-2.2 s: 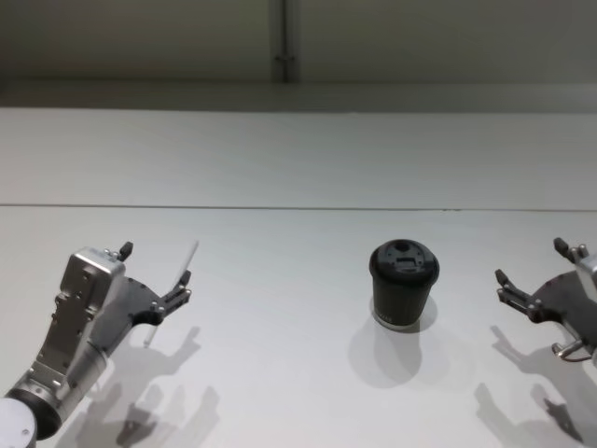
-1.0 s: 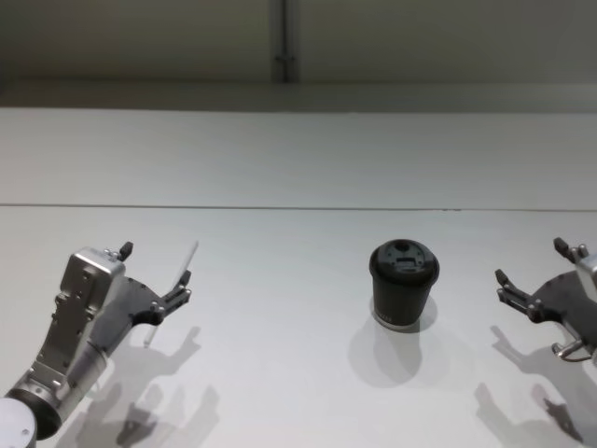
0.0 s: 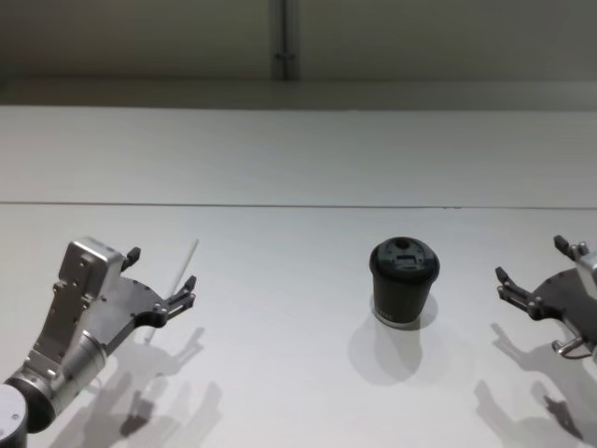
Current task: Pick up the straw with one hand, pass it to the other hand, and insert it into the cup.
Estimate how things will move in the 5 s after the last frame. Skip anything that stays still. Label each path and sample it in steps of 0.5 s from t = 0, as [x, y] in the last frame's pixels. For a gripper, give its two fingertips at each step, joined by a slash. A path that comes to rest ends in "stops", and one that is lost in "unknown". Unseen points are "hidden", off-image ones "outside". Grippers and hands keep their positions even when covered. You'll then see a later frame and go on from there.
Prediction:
left gripper: [137, 249]/[193, 278] [138, 266]/[191, 289] [140, 275]/[193, 295] [140, 282]/[191, 297] [140, 287]/[190, 299] [140, 290]/[189, 301] [140, 290]/[189, 301] [143, 290]/[183, 300] [148, 292]/[181, 300] [158, 297]/[174, 301] [165, 300]/[172, 302]

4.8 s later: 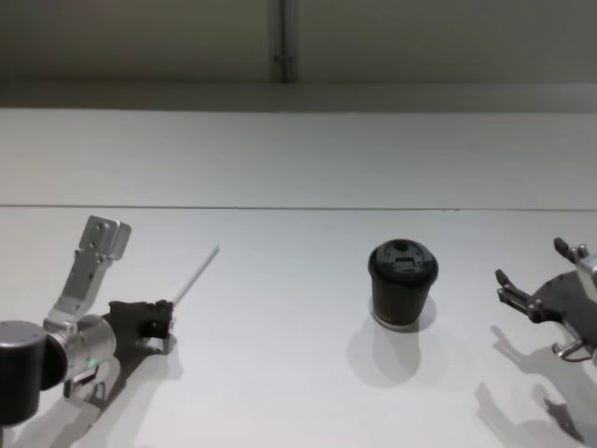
white straw: [182, 293] [183, 286] [186, 242] [223, 230] [260, 219] [300, 219] [337, 245] [379, 280] [407, 305] stops
left gripper: [165, 302]/[172, 304] [165, 297]/[172, 299] [168, 261]/[173, 265] [200, 254]/[206, 261] [232, 248]/[238, 256] [266, 250]/[273, 261] [298, 277]/[304, 289] [331, 312]/[336, 326] [351, 335]/[355, 351] stops

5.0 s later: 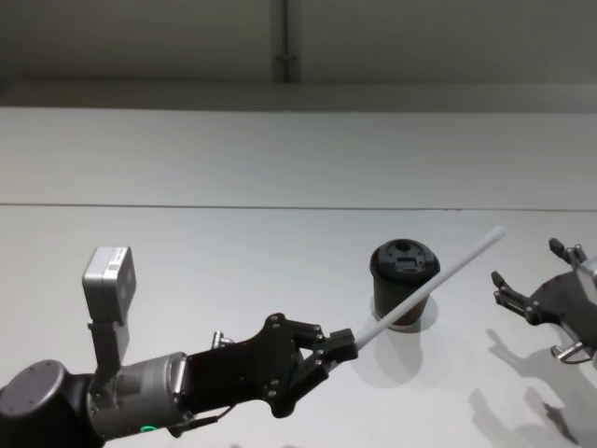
right gripper: [494, 274]/[552, 242] [481, 298]/[531, 257] [469, 315]/[509, 269] [454, 323]/[484, 273] [444, 332]/[463, 276] [440, 338]/[448, 277] [438, 333]/[441, 270] [427, 323]/[428, 261] [407, 314]/[411, 259] [405, 314]/[409, 258] [407, 323]/[405, 266]

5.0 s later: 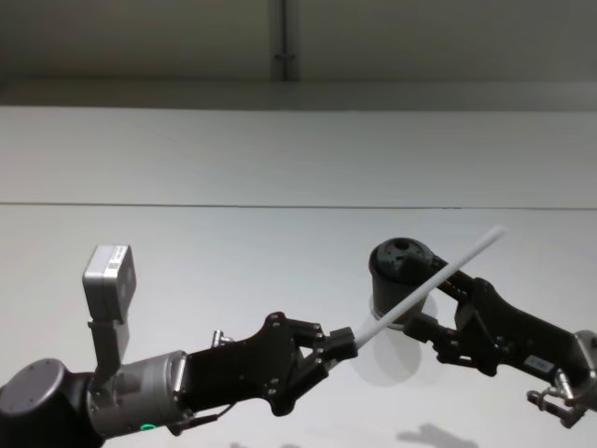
white straw: [407, 305] [407, 305] [407, 305] [407, 305] [408, 306] [408, 306] [409, 306] [409, 306] [409, 306] [426, 281] [448, 250]
left gripper: [351, 333]/[354, 349] [351, 333]/[354, 349] [351, 333]/[354, 349] [351, 333]/[354, 349] [351, 333]/[354, 349] [351, 333]/[354, 349] [351, 328]/[357, 355] [352, 320]/[360, 364] [353, 312]/[364, 373] stops
right gripper: [407, 323]/[405, 266] [405, 326]/[400, 266] [400, 324]/[396, 265] [398, 314]/[396, 270] [399, 307]/[400, 277] [401, 300]/[403, 285] [401, 298]/[405, 287] [401, 298]/[405, 287] [401, 298]/[405, 287] [418, 273]/[423, 263] [440, 243]/[446, 232]

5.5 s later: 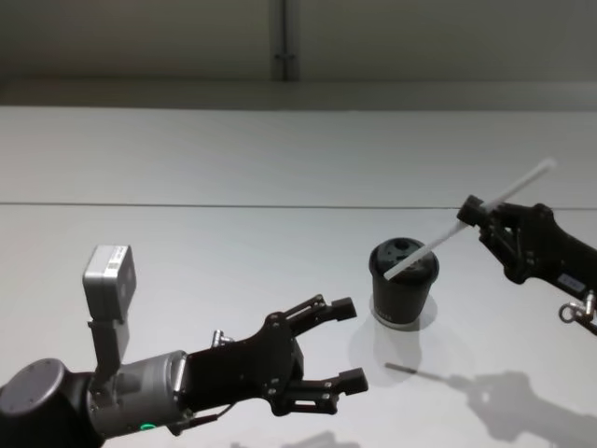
white straw: [469, 219] [483, 191] [483, 184] [482, 178] [482, 180] [482, 182] [479, 184] [470, 186] [462, 189] [454, 186] [448, 186]
right gripper: [461, 212]/[468, 201] [475, 185]/[482, 173] [473, 177]/[481, 165] [472, 171]/[479, 160] [472, 173]/[479, 162] [472, 175]/[479, 165] [469, 177]/[476, 167] [461, 180]/[468, 169] [452, 182]/[460, 172] [445, 179]/[453, 170] [439, 179]/[446, 170]

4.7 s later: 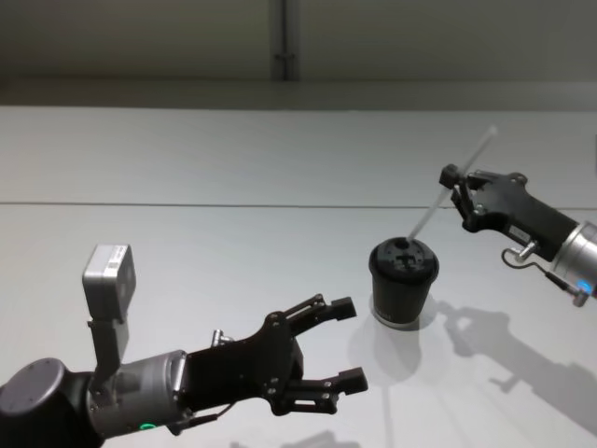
white straw: [451, 185] [446, 188] [435, 191] [430, 200] [426, 208] [422, 217] [422, 217] [418, 221] [405, 242] stops
right gripper: [442, 178]/[450, 169] [437, 180]/[444, 171] [426, 183]/[434, 174] [423, 192]/[430, 183] [419, 201]/[425, 192] [416, 207]/[422, 199] [414, 207]/[421, 199] [404, 209]/[424, 194] [399, 214]/[434, 190] [418, 216]/[460, 190] [468, 216]/[517, 193]

